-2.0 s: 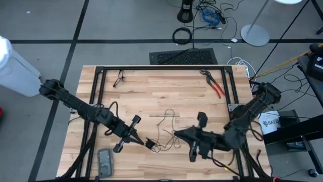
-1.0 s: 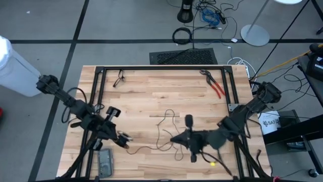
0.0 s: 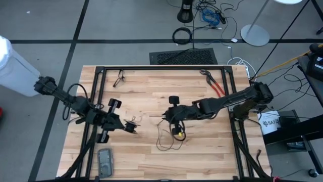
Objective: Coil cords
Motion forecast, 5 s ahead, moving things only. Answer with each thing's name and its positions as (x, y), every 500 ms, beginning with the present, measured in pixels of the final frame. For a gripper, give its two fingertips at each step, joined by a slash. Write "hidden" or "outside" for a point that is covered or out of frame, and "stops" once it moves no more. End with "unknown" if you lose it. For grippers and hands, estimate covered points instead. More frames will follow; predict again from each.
black wire spool: (131, 127) (129, 138) (132, 139) (135, 137) (138, 136) (138, 136) (138, 140) (140, 140) (143, 136) (131, 136) (125, 143)
robot's left gripper: (124, 129)/(124, 129) (122, 139)/(122, 139) (125, 141)/(125, 141) (129, 139)/(129, 139) (132, 138)/(132, 138) (132, 138)/(132, 138) (131, 138)/(131, 138) (133, 140)/(133, 140) (137, 135)/(137, 135) (124, 135)/(124, 135) (116, 141)/(116, 141)
robot's right gripper: (162, 118)/(162, 116) (151, 127)/(149, 124) (138, 126)/(138, 123) (137, 129)/(135, 121) (134, 131)/(132, 123) (132, 132)/(130, 125) (131, 126)/(131, 126) (142, 117)/(142, 117) (157, 122)/(157, 122) (160, 125)/(160, 125) (157, 127)/(157, 127)

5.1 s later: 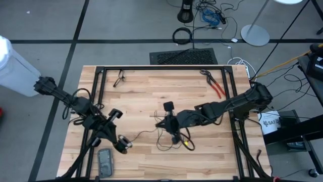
black wire spool: (124, 145) (133, 151) (143, 152) (148, 147) (135, 138) (104, 124) (101, 118) (110, 125) (123, 135) (130, 139) (133, 140)
thin black cord: (160, 131) (160, 130) (162, 129) (166, 131) (165, 131) (158, 129) stops
robot's left gripper: (116, 144)/(116, 144) (125, 150)/(125, 150) (136, 150)/(136, 150) (144, 146)/(144, 146) (129, 138)/(129, 138) (99, 123)/(99, 123) (95, 119)/(95, 119) (104, 124)/(104, 124) (119, 136)/(119, 136) (124, 139)/(124, 139) (126, 140)/(126, 140)
robot's right gripper: (155, 125)/(155, 125) (148, 110)/(148, 110) (154, 106)/(154, 106) (167, 111)/(167, 111) (172, 115)/(172, 115) (170, 122)/(170, 122) (167, 128)/(167, 128) (155, 129)/(155, 126) (140, 133)/(140, 130) (138, 133)/(137, 125) (135, 134)/(133, 125)

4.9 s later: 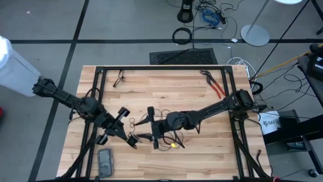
black wire spool: (133, 141) (133, 140) (134, 143) (132, 142) (129, 137) (128, 136) (138, 147) (147, 148) (146, 137) (132, 124) (124, 117)
robot's left gripper: (126, 140)/(126, 140) (126, 140)/(126, 140) (128, 142)/(128, 142) (129, 143)/(129, 143) (123, 136)/(123, 136) (119, 135)/(119, 135) (131, 146)/(131, 146) (140, 146)/(140, 146) (140, 137)/(140, 137) (126, 125)/(126, 125) (119, 118)/(119, 118)
robot's right gripper: (135, 135)/(134, 126) (134, 131)/(134, 127) (137, 122)/(137, 122) (144, 126)/(144, 126) (154, 137)/(154, 137) (150, 137)/(150, 137) (145, 121)/(145, 121) (149, 116)/(149, 116) (162, 129)/(162, 129) (165, 132)/(165, 132) (161, 128)/(161, 128)

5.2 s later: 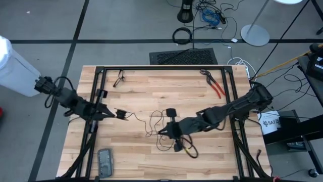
black wire spool: (121, 114) (119, 138) (130, 154) (137, 159) (141, 156) (139, 139) (132, 125) (126, 123) (125, 128) (128, 133) (129, 133)
robot's left gripper: (115, 117)/(115, 117) (112, 138)/(112, 138) (123, 153)/(123, 153) (130, 157)/(130, 157) (134, 156)/(134, 156) (133, 140)/(133, 140) (126, 126)/(126, 126) (122, 123)/(122, 123) (118, 132)/(118, 132) (121, 135)/(121, 135) (121, 135)/(121, 135)
robot's right gripper: (158, 132)/(158, 132) (151, 118)/(151, 118) (145, 113)/(145, 113) (151, 109)/(151, 109) (157, 109)/(157, 109) (162, 120)/(162, 120) (164, 123)/(164, 123) (168, 123)/(168, 123) (162, 119)/(162, 118) (152, 127)/(152, 123) (158, 117)/(158, 113)

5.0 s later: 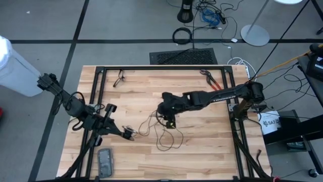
black wire spool: (129, 133) (129, 134) (129, 134) (130, 135) (131, 136) (132, 135) (132, 135) (134, 138) (136, 145) (136, 144) (135, 139)
robot's left gripper: (121, 135)/(121, 135) (122, 135)/(122, 135) (123, 136)/(123, 136) (123, 136)/(123, 136) (125, 137)/(125, 137) (125, 137)/(125, 137) (125, 137)/(125, 137) (127, 139)/(127, 139) (128, 147)/(128, 147) (130, 145)/(130, 145) (129, 138)/(129, 138)
robot's right gripper: (158, 117)/(158, 113) (159, 116)/(159, 112) (139, 134)/(137, 130) (135, 134)/(133, 128) (135, 135)/(133, 127) (135, 133)/(134, 131) (134, 132)/(134, 131) (134, 129)/(134, 129) (135, 129)/(135, 129) (138, 128)/(138, 128) (142, 126)/(142, 126)

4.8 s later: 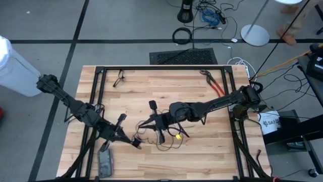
black wire spool: (137, 143) (133, 133) (133, 128) (130, 133) (133, 146) (137, 147) (134, 139) (131, 131) (123, 127) (121, 127) (122, 130)
robot's left gripper: (131, 142)/(131, 142) (127, 134)/(127, 134) (126, 130)/(126, 130) (123, 130)/(123, 130) (128, 147)/(128, 147) (134, 151)/(134, 151) (138, 141)/(138, 141) (127, 132)/(127, 132) (117, 127)/(117, 127) (106, 131)/(106, 131) (106, 132)/(106, 132)
robot's right gripper: (139, 127)/(139, 127) (149, 129)/(149, 129) (153, 132)/(153, 132) (156, 130)/(156, 130) (151, 124)/(151, 124) (147, 121)/(147, 121) (150, 132)/(150, 132) (157, 144)/(157, 144) (159, 145)/(159, 145) (161, 138)/(161, 138) (162, 127)/(162, 126)

